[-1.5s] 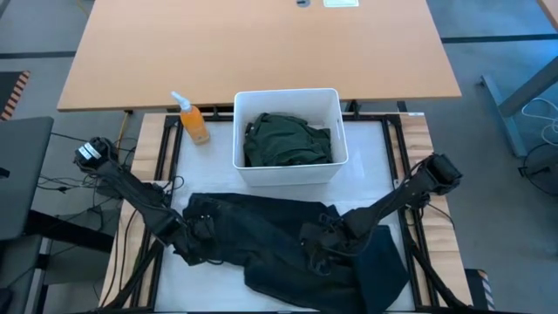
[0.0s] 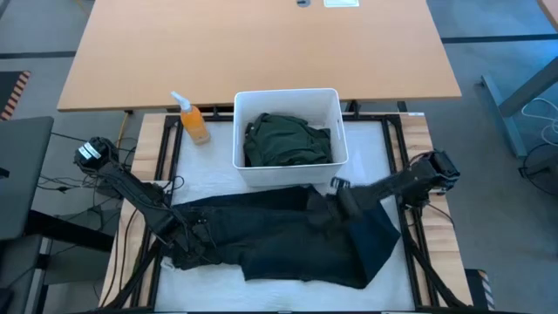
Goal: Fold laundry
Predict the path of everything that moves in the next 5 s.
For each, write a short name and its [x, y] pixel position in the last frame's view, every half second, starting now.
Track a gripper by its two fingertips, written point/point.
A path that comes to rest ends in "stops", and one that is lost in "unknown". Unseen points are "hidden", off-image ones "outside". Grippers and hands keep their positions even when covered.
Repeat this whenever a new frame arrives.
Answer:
dark blue jeans: [283, 235] [282, 240] [282, 245] [281, 249] [281, 249] [281, 249] [278, 252] [281, 253] [281, 251] [282, 251] [287, 250]
robot's left gripper: [195, 247]/[195, 247] [184, 256]/[184, 256] [180, 257]/[180, 257] [182, 257]/[182, 257] [184, 256]/[184, 256] [184, 255]/[184, 255] [185, 255]/[185, 255] [183, 256]/[183, 256] [184, 257]/[184, 257] [185, 262]/[185, 264] [210, 251]/[209, 260]
robot's right gripper: [327, 210]/[328, 205] [366, 226]/[368, 223] [371, 233]/[374, 231] [352, 225]/[361, 220] [348, 228]/[359, 221] [354, 226]/[355, 226] [414, 279]/[417, 277] [439, 301]/[448, 296] [354, 257]/[359, 250] [340, 227]/[347, 220] [343, 219]/[350, 211]

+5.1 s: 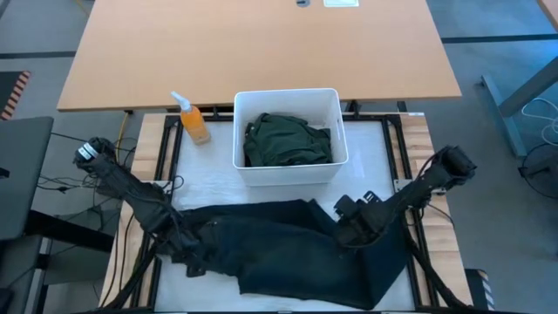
dark blue jeans: [288, 250] [288, 250] [289, 249] [289, 250] [290, 251] [290, 253] [290, 253] [289, 252] [287, 248] [284, 244] [290, 263]
robot's left gripper: [219, 245]/[218, 255] [193, 243]/[195, 253] [218, 216]/[218, 226] [210, 214]/[211, 223] [205, 209]/[207, 218] [208, 199]/[210, 208] [216, 207]/[217, 216] [211, 213]/[212, 216] [212, 211]/[212, 211] [202, 209]/[202, 209] [207, 249]/[207, 249]
robot's right gripper: [345, 215]/[352, 207] [348, 211]/[356, 203] [331, 214]/[337, 206] [289, 242]/[292, 231] [295, 266]/[296, 257] [313, 265]/[312, 256] [319, 253]/[320, 245] [322, 252]/[323, 250] [322, 247]/[322, 246] [325, 240]/[325, 239] [340, 271]/[340, 267]

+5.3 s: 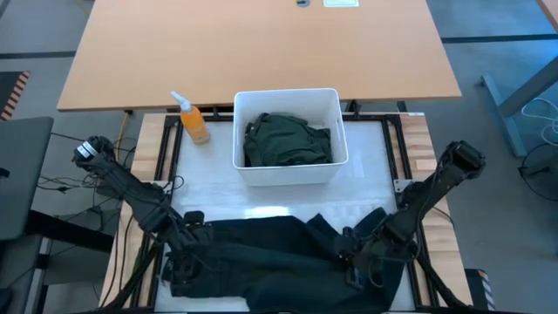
dark blue jeans: [288, 265] [288, 265] [288, 265] [288, 267] [288, 267] [286, 267] [285, 267] [283, 267] [281, 269] [278, 264] [271, 249]
robot's right gripper: [332, 272]/[332, 264] [322, 247]/[325, 238] [333, 252]/[335, 245] [354, 237]/[354, 236] [353, 237]/[354, 230] [355, 271]/[354, 257] [351, 275]/[350, 265] [357, 270]/[356, 268] [352, 261]/[352, 261] [352, 253]/[352, 252] [340, 215]/[340, 213]

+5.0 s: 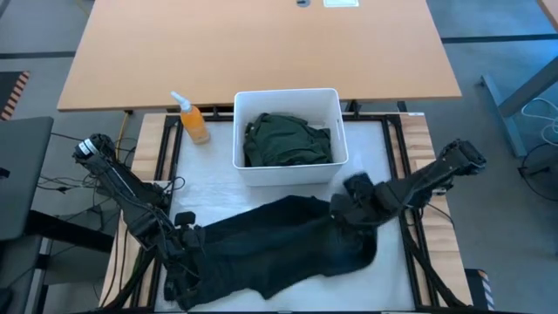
dark blue jeans: [270, 248] [267, 233] [265, 225] [264, 224] [265, 224] [265, 223] [264, 222] [264, 221] [265, 224] [271, 231] [274, 235]
robot's left gripper: [197, 252]/[197, 252] [196, 243]/[196, 243] [187, 224]/[188, 228] [216, 232]/[216, 238] [229, 247]/[228, 252] [229, 247]/[229, 247] [228, 250]/[228, 250] [221, 255]/[221, 255] [210, 254]/[210, 254] [203, 247]/[203, 247] [220, 249]/[220, 249]
robot's right gripper: [338, 213]/[339, 212] [328, 175]/[328, 173] [323, 172]/[326, 167] [330, 176]/[334, 166] [339, 183]/[344, 174] [336, 246]/[336, 234] [328, 234]/[329, 224] [329, 203]/[329, 194] [322, 210]/[321, 201] [354, 257]/[353, 255] [344, 263]/[344, 261]

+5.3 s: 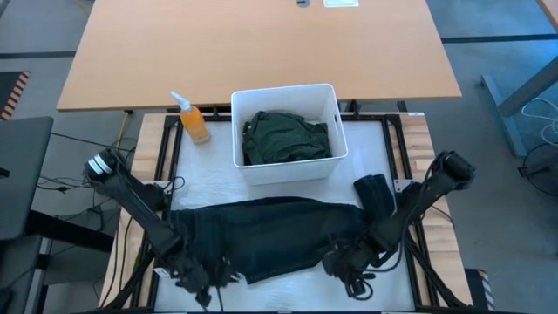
dark blue jeans: [274, 235] [274, 235] [274, 234] [274, 232] [275, 225] [276, 220] [276, 217] [276, 216] [276, 216] [275, 213] [281, 223]
robot's left gripper: [243, 279]/[242, 281] [266, 275]/[260, 288] [269, 262]/[267, 275] [265, 263]/[265, 263] [248, 224]/[248, 224] [243, 214]/[243, 214] [238, 209]/[238, 209] [240, 211]/[240, 211] [238, 213]/[238, 213] [237, 212]/[238, 212] [233, 210]/[233, 210]
robot's right gripper: [329, 273]/[329, 272] [327, 276]/[322, 268] [325, 271]/[320, 258] [327, 282]/[323, 271] [311, 262]/[308, 252] [306, 252]/[305, 249] [341, 251]/[341, 251] [313, 268]/[310, 261] [295, 255]/[291, 245] [321, 252]/[321, 252] [393, 260]/[393, 259]

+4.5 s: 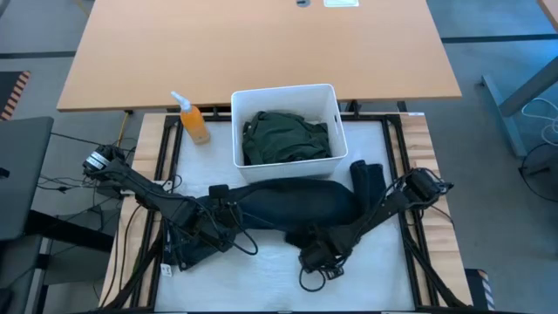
dark blue jeans: [275, 213] [281, 223] [285, 228] [286, 229] [284, 234] [277, 244] stops
robot's left gripper: [237, 212]/[238, 212] [233, 210]/[233, 210] [230, 211]/[230, 211] [233, 223]/[233, 223] [212, 231]/[212, 231] [195, 223]/[195, 223] [196, 223]/[196, 223] [196, 225]/[196, 225] [199, 227]/[199, 227] stops
robot's right gripper: [321, 252]/[321, 252] [393, 260]/[393, 259] [423, 265]/[423, 264] [408, 265]/[412, 258] [386, 269]/[390, 257] [352, 247]/[357, 236] [355, 232]/[361, 224] [345, 234]/[345, 222] [335, 225]/[330, 215] [336, 219]/[329, 211] [336, 219]/[335, 218]

